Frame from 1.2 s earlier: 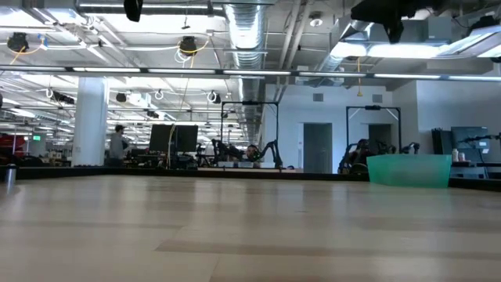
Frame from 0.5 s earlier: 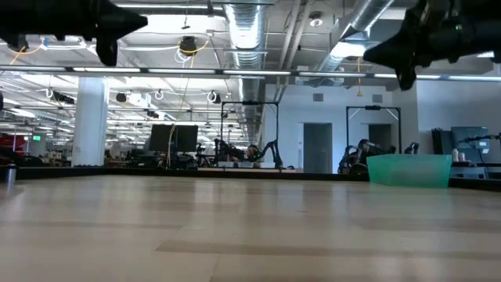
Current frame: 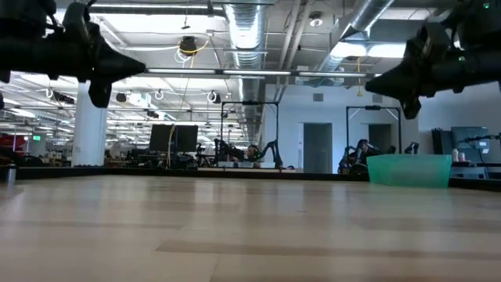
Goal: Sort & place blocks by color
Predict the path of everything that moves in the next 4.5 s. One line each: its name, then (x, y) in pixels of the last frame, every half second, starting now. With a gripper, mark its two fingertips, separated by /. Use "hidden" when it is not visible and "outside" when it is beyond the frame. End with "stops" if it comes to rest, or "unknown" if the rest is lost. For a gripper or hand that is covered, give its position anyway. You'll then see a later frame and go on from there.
robot's left gripper: (146, 66)/(146, 66) (145, 85)/(145, 85) (142, 101)/(142, 101) stops
robot's right gripper: (365, 84)/(364, 87) (370, 118)/(370, 118) (371, 122)/(371, 124) stops

